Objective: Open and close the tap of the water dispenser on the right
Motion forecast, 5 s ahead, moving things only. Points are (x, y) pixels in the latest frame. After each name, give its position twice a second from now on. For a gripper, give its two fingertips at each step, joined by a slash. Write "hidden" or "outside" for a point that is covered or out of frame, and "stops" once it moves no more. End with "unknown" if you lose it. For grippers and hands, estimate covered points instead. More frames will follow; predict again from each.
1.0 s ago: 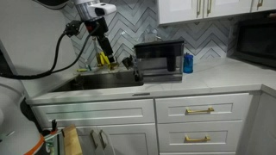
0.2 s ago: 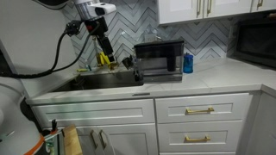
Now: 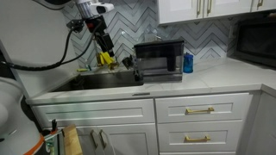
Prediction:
gripper: (113, 57)/(106, 53) (116, 49)/(106, 50) (119, 49)/(109, 50) (119, 57)/(109, 59) (125, 64)/(115, 66) (130, 66)/(120, 70) (133, 68)/(124, 72) (136, 69)/(127, 73) (137, 70)/(129, 73) (137, 70)/(132, 72) (135, 71)/(132, 72)

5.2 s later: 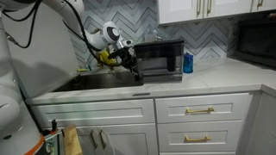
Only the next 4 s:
gripper: (135, 71)/(132, 72) (134, 71)/(132, 72) (134, 71)/(131, 72) (136, 70)/(128, 72) (134, 67)/(125, 70) (126, 61)/(117, 63) (116, 52)/(109, 52) (111, 48)/(104, 47) (111, 48)/(104, 48)

